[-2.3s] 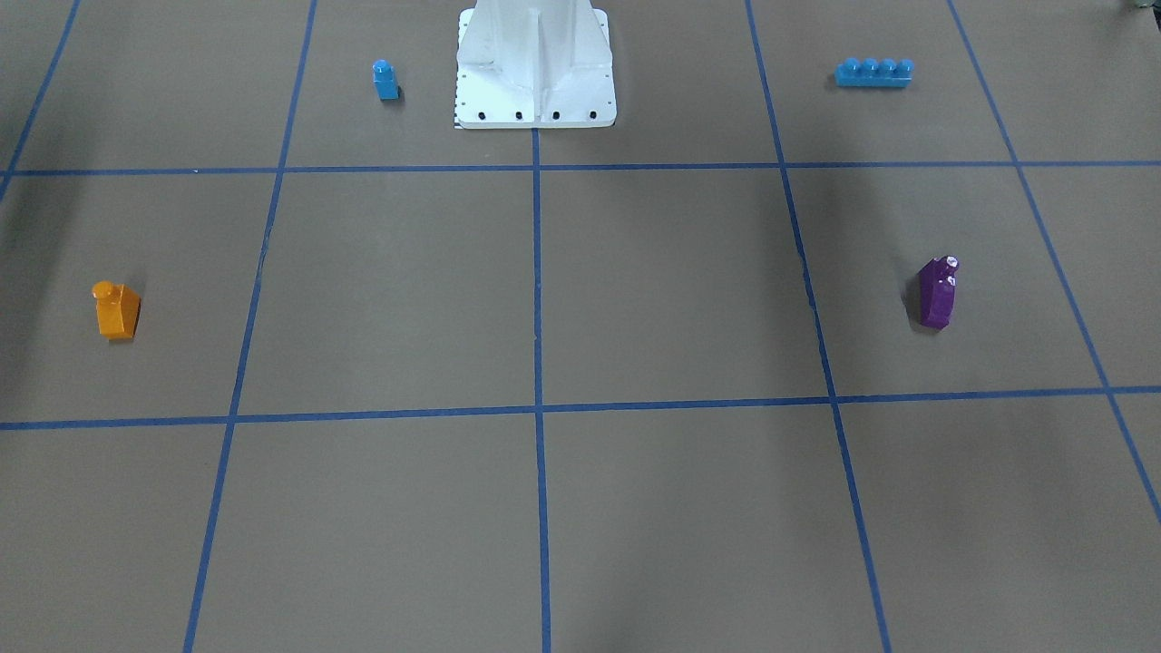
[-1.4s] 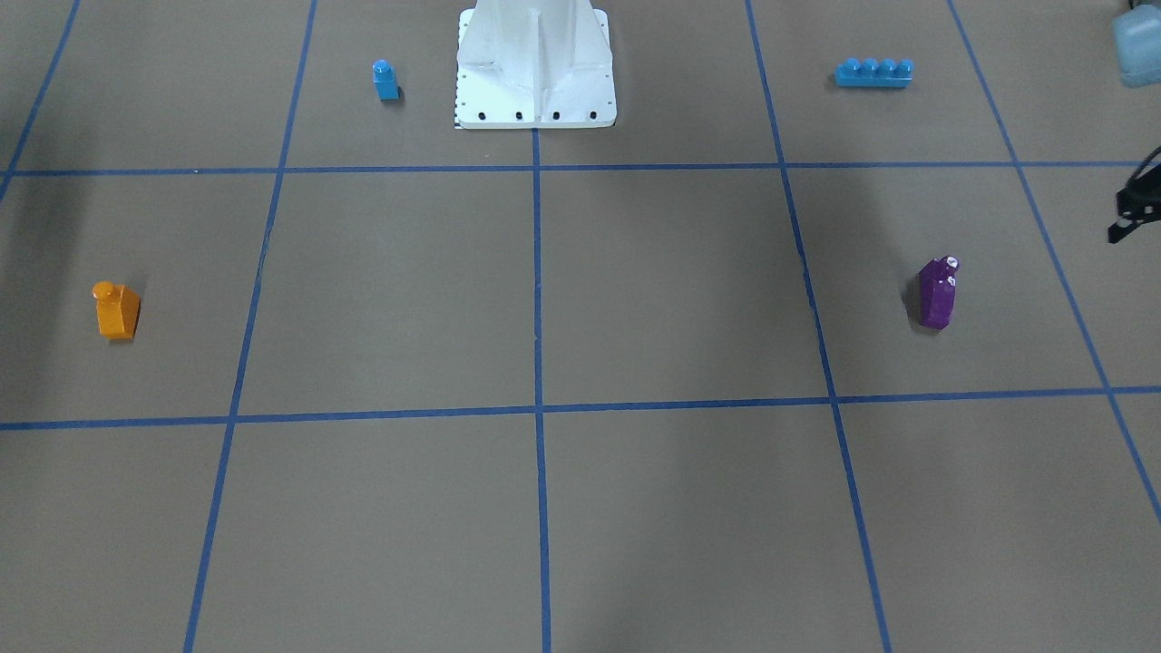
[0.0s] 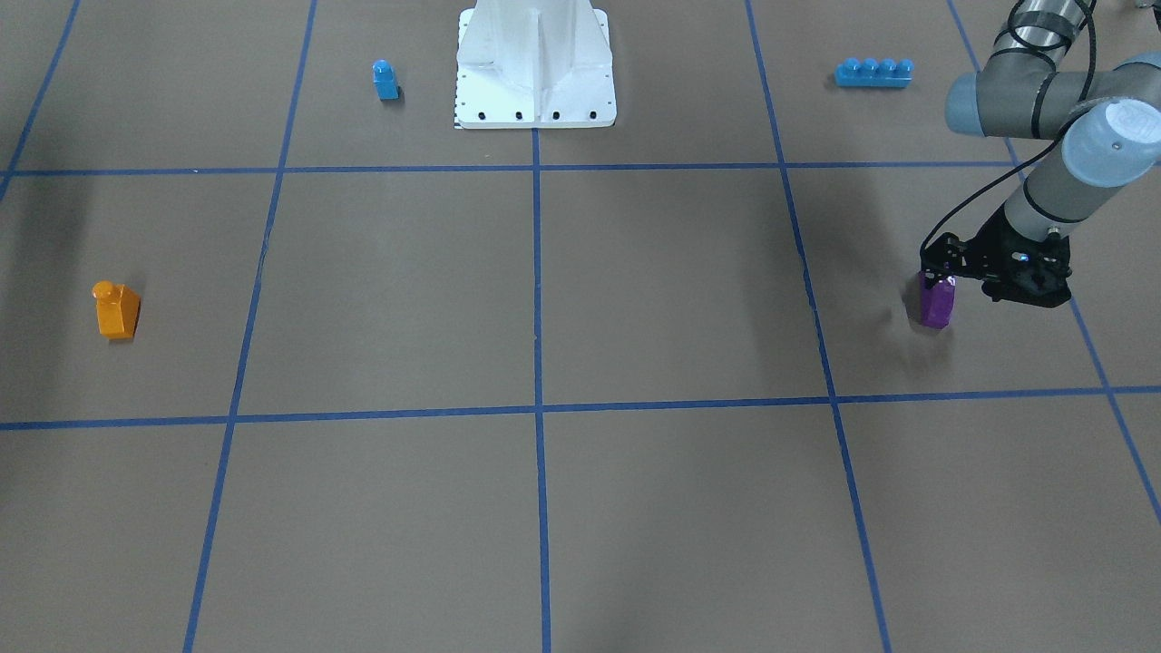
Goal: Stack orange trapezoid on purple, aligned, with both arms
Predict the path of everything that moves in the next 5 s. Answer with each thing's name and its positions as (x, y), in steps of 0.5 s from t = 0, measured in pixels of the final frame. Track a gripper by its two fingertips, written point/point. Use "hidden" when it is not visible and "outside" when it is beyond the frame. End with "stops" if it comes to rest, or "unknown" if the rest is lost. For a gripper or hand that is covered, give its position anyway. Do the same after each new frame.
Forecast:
purple trapezoid block: (936, 292) (936, 292) (910, 285) (881, 278) (750, 289) (647, 304) (586, 318) (535, 330) stops
robot's left gripper: (990, 300)/(928, 288) (970, 297)/(912, 283) (947, 290)/(917, 282) (908, 266)/(885, 260) (780, 270)/(753, 265) (603, 289)/(577, 287) (550, 323)/(526, 322) (544, 318)/(521, 317) (561, 327)/(509, 324) (572, 338)/(504, 334) (641, 321)/(561, 314)
robot's right gripper: outside outside outside outside outside outside outside outside outside outside (58, 304)/outside

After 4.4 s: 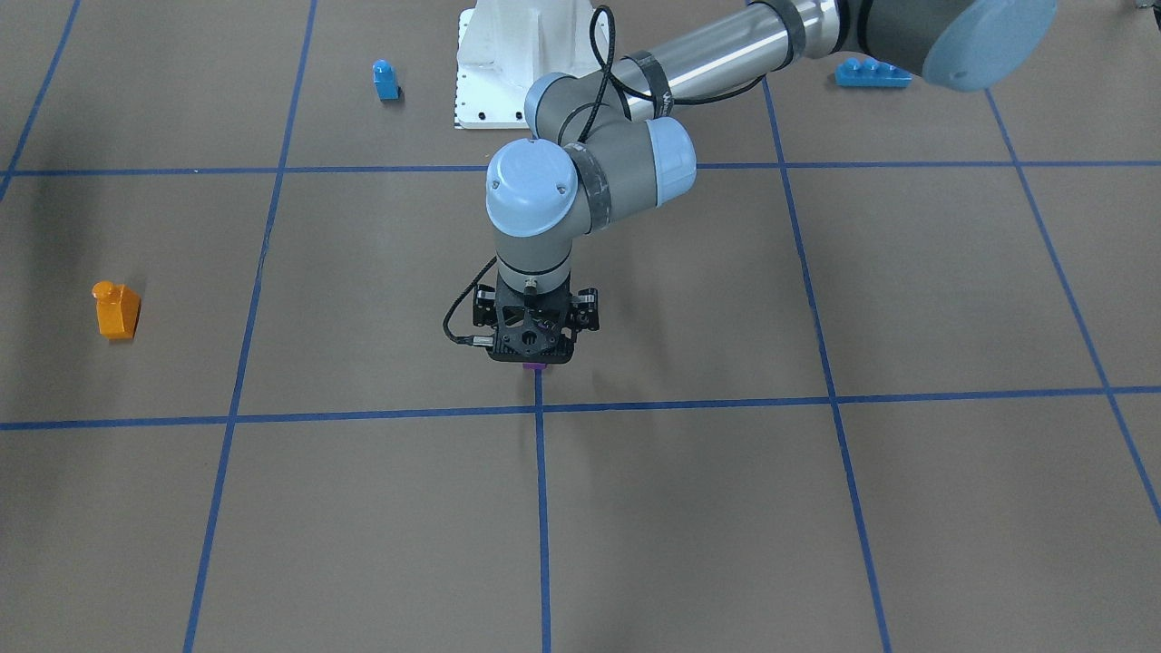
orange trapezoid block: (116, 310) (116, 310) (116, 310) (116, 310) (116, 310) (122, 309) (140, 306) (236, 294) (364, 279) (445, 276) (483, 284)
robot's left gripper: (569, 336)/(503, 331) (613, 332)/(536, 326) (720, 293)/(635, 283) (751, 287)/(666, 277) (755, 287)/(670, 278) (758, 286)/(674, 277) (760, 278)/(677, 268) (805, 280)/(721, 270) (904, 286)/(820, 274) (1070, 287)/(983, 270) (1099, 285)/(1012, 267)
robot's right gripper: outside (22, 303)/outside (113, 315)/(45, 317) (143, 313)/(79, 316) (144, 309)/(81, 311) (142, 302)/(93, 302) (146, 292)/(122, 292) (200, 292)/(174, 292) (344, 277)/(316, 275) (513, 251)/(487, 246) (569, 279)/(545, 274)

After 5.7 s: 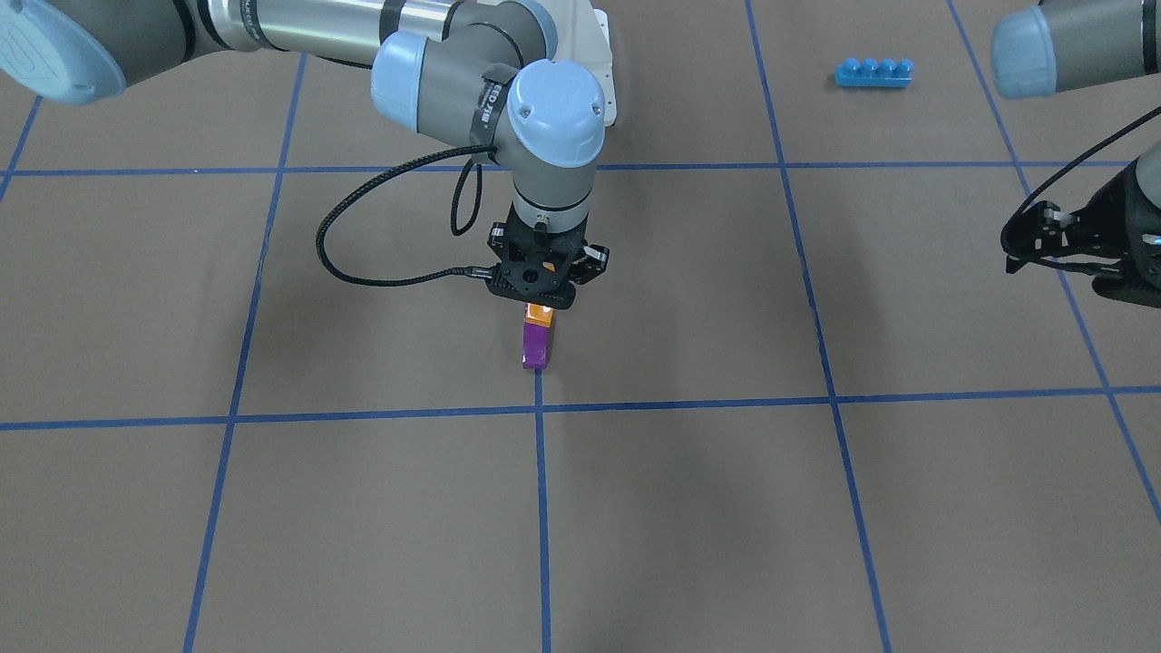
orange trapezoid block: (541, 296) (535, 298) (530, 300) (534, 305) (538, 310) (538, 313) stops
robot's left gripper: (1099, 285)/(1012, 267) (1098, 285)/(1012, 267) (1099, 285)/(1012, 267) (1099, 285)/(1013, 268) (1099, 285)/(1012, 267) (1099, 284)/(1012, 267) (1099, 284)/(1012, 266) (1099, 285)/(1012, 267) (1108, 284)/(1019, 267) outside/(1091, 250) outside
robot's right gripper: (559, 287)/(535, 281) (547, 290)/(524, 285) (545, 290)/(522, 285) (546, 290)/(522, 285) (552, 300)/(529, 296) (554, 306)/(530, 303) (552, 308)/(528, 304) (558, 310)/(522, 304) (570, 308)/(501, 296) (412, 297)/(325, 288) (2, 307)/outside

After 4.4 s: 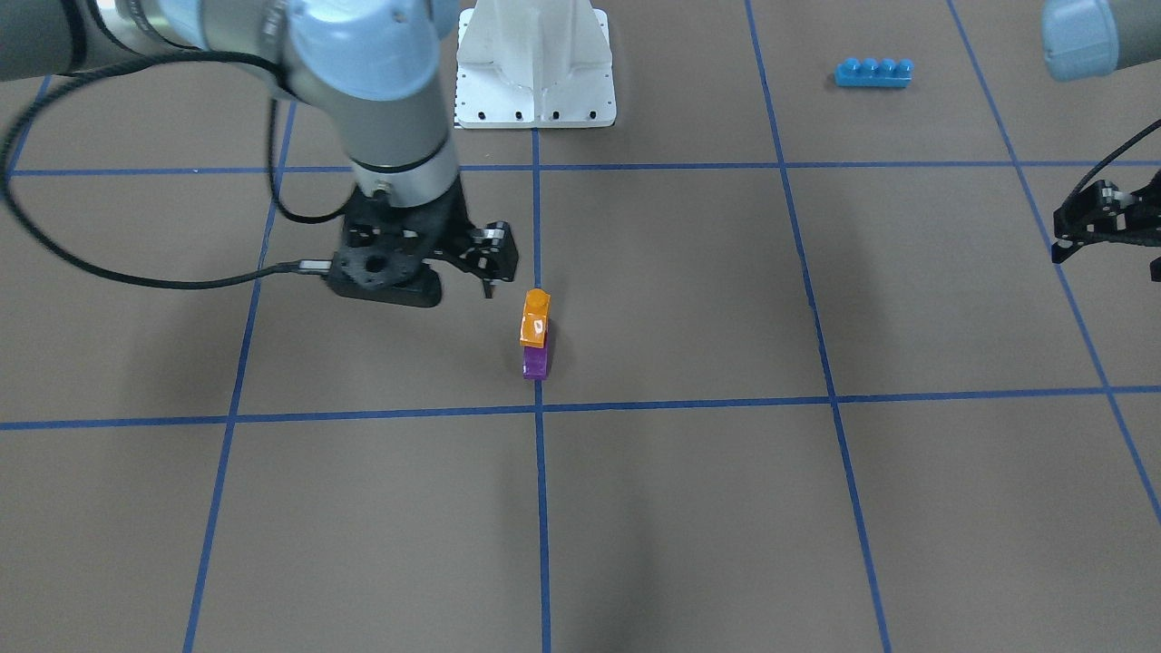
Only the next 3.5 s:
robot's left gripper: (1154, 275)/(1063, 256) outside outside outside outside outside stops
robot's right gripper: (482, 293)/(400, 282) (106, 316)/(8, 320) outside outside outside stops

